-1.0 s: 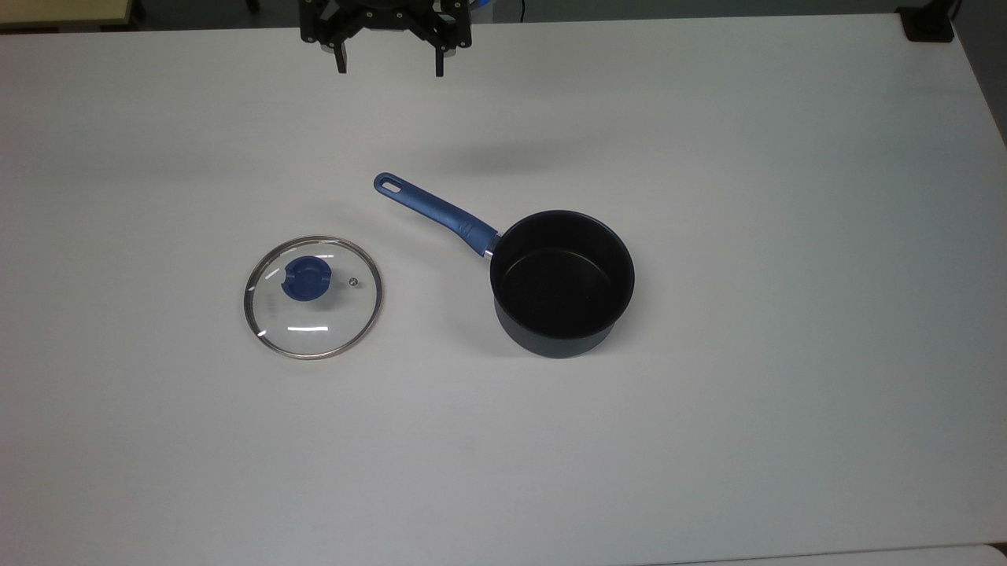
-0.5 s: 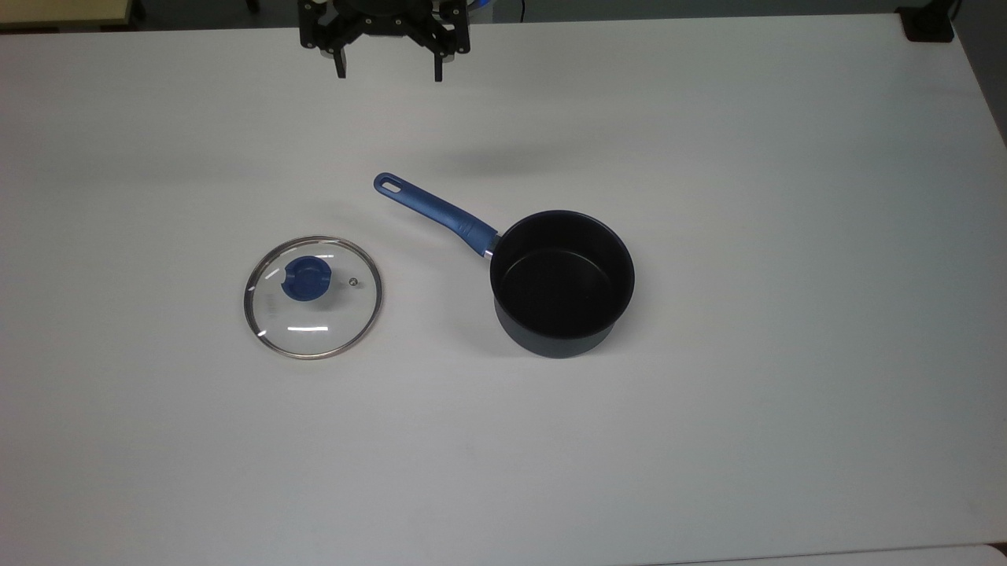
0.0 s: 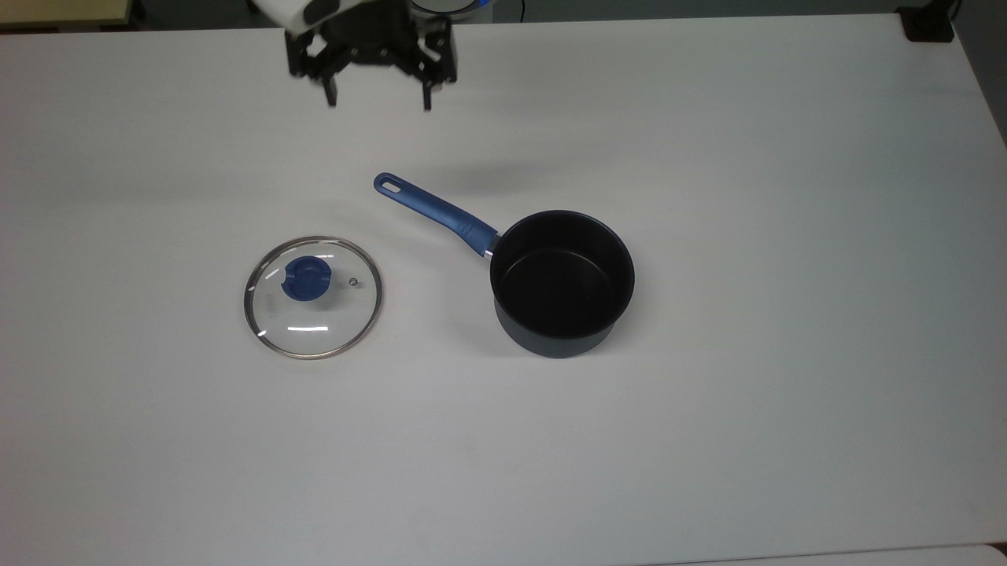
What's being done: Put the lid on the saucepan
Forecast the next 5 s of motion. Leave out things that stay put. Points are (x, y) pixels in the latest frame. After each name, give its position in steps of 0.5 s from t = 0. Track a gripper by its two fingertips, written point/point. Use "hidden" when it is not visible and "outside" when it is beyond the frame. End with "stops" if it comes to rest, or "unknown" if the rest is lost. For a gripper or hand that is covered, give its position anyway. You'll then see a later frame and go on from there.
glass lid with blue knob: (313, 296) (313, 296) (312, 295) (304, 294) (309, 296) (315, 299) (314, 296) (401, 267) (509, 258) (551, 262) (562, 270)
gripper: (337, 101)/(423, 105) (294, 212)/(372, 218) (263, 270)/(334, 275) (273, 280)/(327, 281) (282, 282)/(340, 282) (291, 285)/(337, 284) (280, 285)/(328, 285) (363, 247)/(415, 245) (501, 240)/(550, 235) (531, 254)/(578, 248) (543, 260)/(589, 255)

